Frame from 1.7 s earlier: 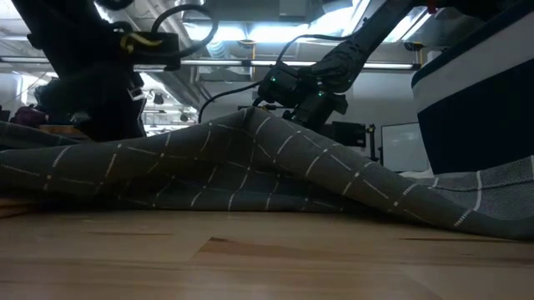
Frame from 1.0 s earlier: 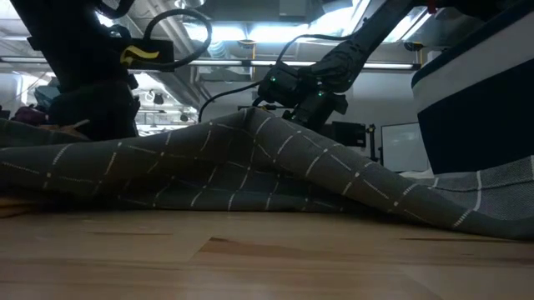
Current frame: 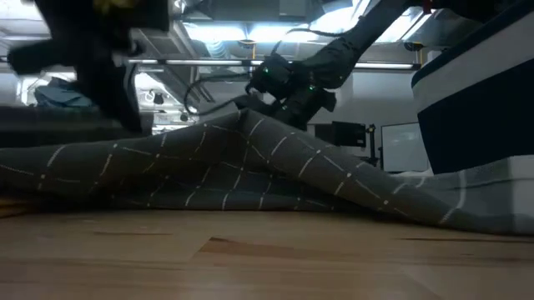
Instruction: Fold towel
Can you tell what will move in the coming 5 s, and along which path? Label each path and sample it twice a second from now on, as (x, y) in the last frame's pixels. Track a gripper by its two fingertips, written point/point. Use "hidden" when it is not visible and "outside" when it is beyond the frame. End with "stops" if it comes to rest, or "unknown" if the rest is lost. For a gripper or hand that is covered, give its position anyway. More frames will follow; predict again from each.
gray checked towel: (244, 167) (211, 145) (191, 131) (180, 125) (209, 135) stops
robot's left gripper: (139, 130)/(139, 130) (133, 47)/(133, 47) (106, 18)/(106, 18) outside outside stops
robot's right gripper: (233, 174)/(234, 175) (218, 135)/(219, 136) (259, 102)/(259, 103) (308, 90)/(307, 91) (295, 82)/(295, 85) outside/(335, 42) outside/(377, 47) (389, 30)/(408, 92) (341, 27)/(383, 87) (276, 35)/(327, 87) (339, 82)/(380, 115)

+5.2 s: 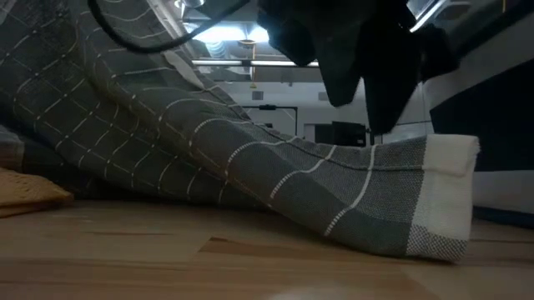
gray checked towel: (207, 135) (205, 135) (202, 134) (196, 133) (191, 132) (194, 133) (227, 129) (207, 116) (180, 104) (169, 102) (170, 108)
robot's right gripper: (347, 102)/(387, 131) (358, 143)/(396, 169) (346, 143)/(359, 154) (333, 154)/(335, 155) (317, 143)/(345, 165) (325, 165)/(340, 175) (349, 134)/(350, 135) outside outside (296, 15)/(296, 15) (306, 60)/(306, 60)

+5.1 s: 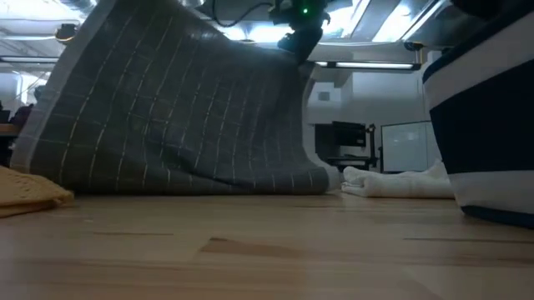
gray checked towel: (171, 110) (176, 111) (178, 119) (176, 132) (178, 144) (180, 150) (183, 155) (180, 171) (178, 180) stops
robot's left gripper: outside outside (119, 22)/(119, 22) (109, 52)/(109, 52) (105, 84)/(105, 84) (106, 104)/(106, 104) (95, 111)/(95, 111) (93, 113)/(93, 113) (85, 121)/(83, 121) (86, 121)/(84, 121) (113, 119)/(114, 119)
robot's right gripper: (300, 65)/(300, 65) (282, 63)/(282, 63) (274, 73)/(274, 73) (265, 93)/(265, 93) (270, 109)/(270, 109) (282, 122)/(282, 122) (282, 121)/(282, 121) (285, 121)/(285, 122) (290, 120)/(293, 122) (277, 116)/(279, 119) (262, 113)/(265, 114)

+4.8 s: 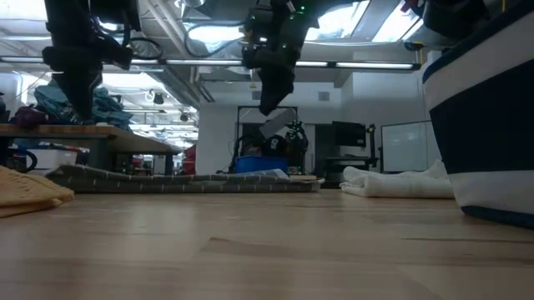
gray checked towel: (178, 181) (178, 181) (178, 181) (180, 181) (184, 183) (189, 184) stops
robot's left gripper: (90, 121)/(88, 121) (128, 123)/(130, 121) (94, 156)/(94, 155) (74, 186)/(74, 186) (84, 191)/(84, 191) (94, 185)/(95, 185) (103, 174)/(103, 174) (137, 155)/(137, 155) (130, 158)/(130, 158) (92, 178)/(92, 178) (87, 189)/(87, 189)
robot's right gripper: (262, 112)/(265, 114) (261, 121)/(264, 123) (264, 162)/(264, 162) (273, 178)/(273, 178) (268, 184)/(268, 184) (266, 188)/(266, 188) (241, 183)/(241, 183) (253, 144)/(253, 144) (259, 154)/(259, 154) (280, 178)/(280, 178) (285, 183)/(285, 183)

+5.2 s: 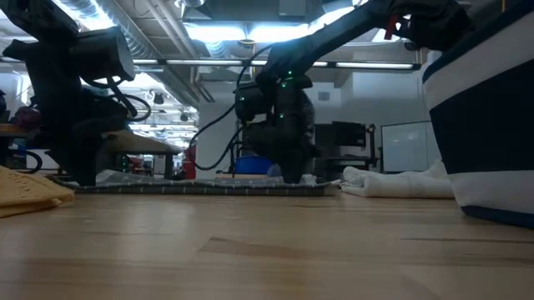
gray checked towel: (194, 185) (200, 187) (204, 189) (203, 188) (203, 188) (207, 191) (210, 193) stops
robot's left gripper: (91, 190)/(91, 190) (99, 185)/(99, 185) (110, 178)/(110, 178) (120, 158)/(120, 158) (98, 176)/(98, 176) (95, 192)/(95, 192) (146, 197)/(146, 197) (151, 190)/(151, 190) (192, 135)/(192, 135) (147, 119)/(144, 114) (134, 115)/(107, 109)
robot's right gripper: (293, 194)/(293, 194) (282, 203)/(282, 203) (245, 190)/(245, 190) (234, 153)/(234, 153) (267, 178)/(267, 178) (285, 200)/(285, 200) (289, 206)/(289, 206) (265, 187)/(265, 187) (273, 143)/(273, 143) (295, 139)/(293, 141) (299, 122)/(289, 129)

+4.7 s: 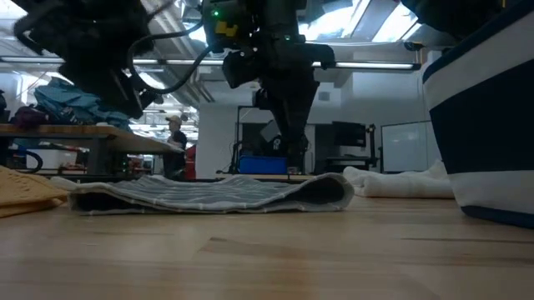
robot's left gripper: (139, 117)/(126, 107) (139, 113)/(114, 106) (142, 117)/(120, 109) (148, 121)/(128, 116) (126, 148)/(96, 151) (121, 171)/(85, 180) (126, 188)/(89, 199) (136, 196)/(101, 209) stops
robot's right gripper: (297, 139)/(291, 142) (299, 85)/(289, 95) (335, 40)/(331, 52) (332, 86)/(332, 106) (339, 149)/(327, 154) (336, 172)/(316, 162) (343, 179)/(320, 168) (345, 180)/(320, 168) (308, 153)/(289, 140) (320, 193)/(299, 180) (334, 191)/(312, 179)

